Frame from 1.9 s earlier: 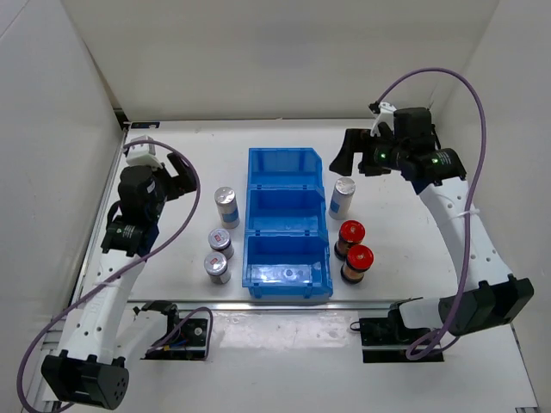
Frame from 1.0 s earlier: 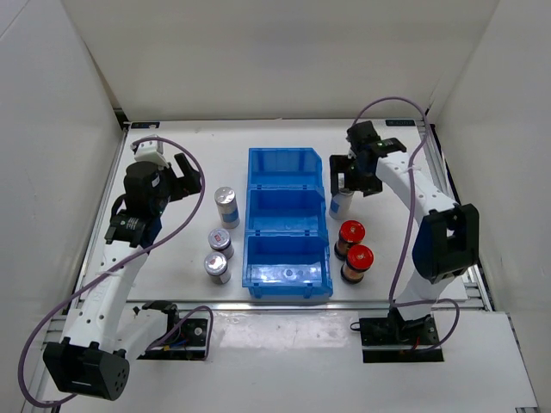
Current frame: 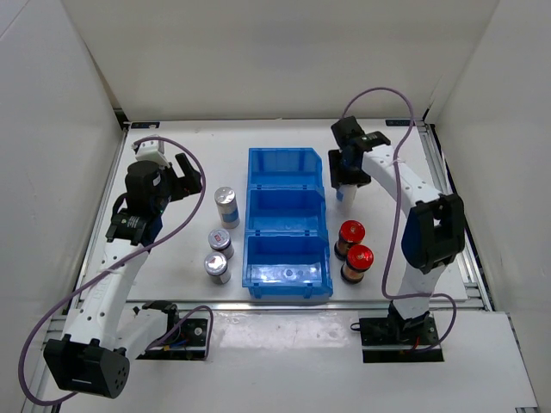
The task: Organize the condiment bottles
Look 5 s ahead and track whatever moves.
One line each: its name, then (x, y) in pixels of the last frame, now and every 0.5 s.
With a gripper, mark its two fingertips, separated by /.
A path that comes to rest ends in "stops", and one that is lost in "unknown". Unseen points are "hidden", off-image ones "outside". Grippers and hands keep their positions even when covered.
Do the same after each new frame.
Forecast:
tall silver-capped shaker with blue label: (347, 188) (317, 145) (307, 169) stops
tall silver-capped shaker with blue label: (226, 207) (226, 207) (226, 207) (226, 207) (226, 207) (226, 207) (226, 207) (226, 207) (228, 161) (260, 166) (268, 167)
robot's left gripper: (170, 180)/(198, 174) (170, 181)/(199, 174) (172, 181)/(201, 175) (177, 182)/(205, 176) (188, 181)/(215, 177) (211, 191)/(237, 191) (213, 198)/(237, 198) (216, 195)/(235, 196) (219, 138)/(241, 138) (260, 152)/(279, 155) (260, 161)/(280, 163)
robot's right gripper: (338, 187)/(357, 185) (310, 149)/(330, 144) (299, 173)/(317, 169) (296, 175)/(317, 170) (307, 151)/(337, 146) (338, 180)/(371, 175) (350, 191)/(385, 186) (361, 203)/(397, 199) (368, 224)/(404, 219) (370, 229)/(406, 226) (365, 232)/(400, 229)

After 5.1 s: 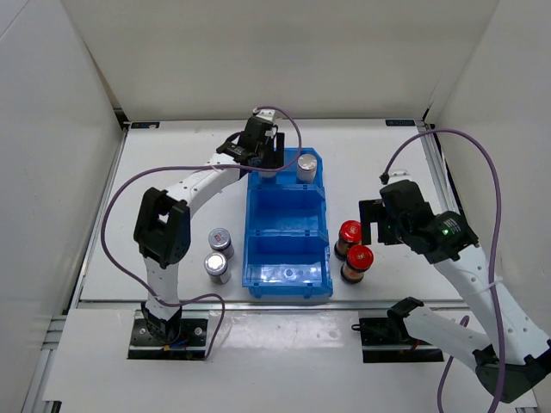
red-lidded sauce jar: (350, 240) (350, 240) (350, 240) (350, 240) (356, 232) (335, 198) (309, 214) stops
red-lidded sauce jar: (356, 263) (356, 263) (356, 263) (356, 263) (356, 263) (356, 263) (356, 263) (356, 263) (356, 263) (357, 263) (366, 250)
robot's left gripper: (257, 160)/(281, 162) (216, 158)/(246, 158) (194, 174)/(227, 176) (188, 175)/(222, 175) (187, 175)/(220, 175) (165, 190)/(198, 186) stops
robot's right gripper: (364, 233)/(399, 229) (361, 232)/(396, 230) (335, 226)/(367, 223) (335, 235)/(363, 234) (345, 237)/(369, 237) (326, 200)/(351, 197) (298, 220)/(320, 214) (300, 209)/(330, 202) (349, 230)/(384, 232) (346, 263)/(374, 268) (357, 244)/(382, 251)

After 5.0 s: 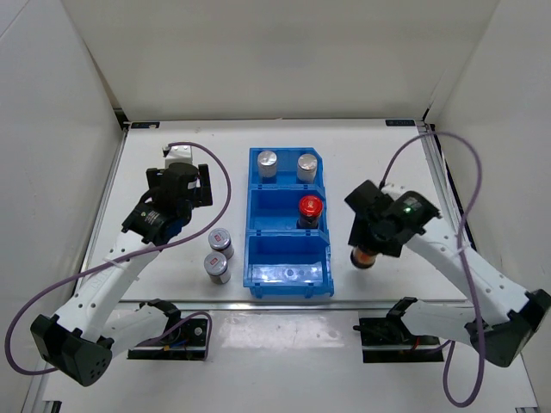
red-lidded sauce jar: (367, 250) hidden (272, 203) (268, 212) (267, 211) (266, 211) (266, 211) hidden (266, 211) stops
short silver-lidded spice jar: (221, 244) (221, 244) (221, 244) (221, 244) (221, 244) (221, 244) (220, 225) hidden (312, 259) stops
robot's left gripper: (168, 190)/(201, 188) (168, 190)/(201, 188) (168, 190)/(201, 188) (187, 197)/(217, 198) (204, 210)/(234, 211) (207, 238)/(233, 235) (206, 240)/(228, 237) (239, 198)/(263, 199) (294, 242)/(316, 250) (302, 249)/(327, 260) (244, 225)/(276, 231)
robot's right gripper: (357, 244)/(383, 251) (288, 193)/(314, 187) (258, 212)/(279, 202) (257, 210)/(284, 200) (284, 184)/(317, 175) (332, 217)/(367, 210) (369, 233)/(407, 230) (376, 237)/(414, 238) stops

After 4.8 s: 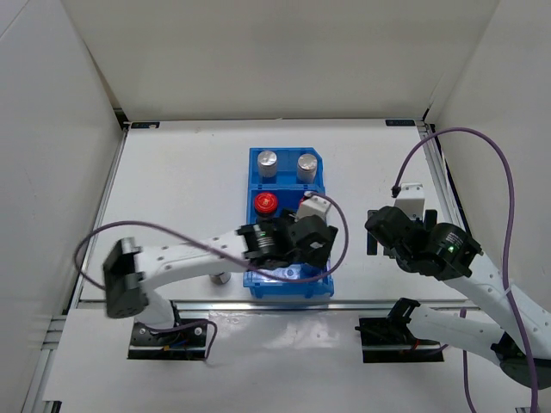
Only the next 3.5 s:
short silver-lidded spice jar: (217, 268) (217, 268) (217, 268) (219, 261) (251, 245) (269, 252) (270, 260) (270, 260)
robot's left gripper: (293, 238)/(323, 251) (204, 241)/(235, 236) (200, 265)/(228, 254) (210, 267)/(231, 260) (230, 219)/(254, 217) (257, 244)/(280, 246) (262, 254)/(285, 258) (248, 229)/(279, 235)

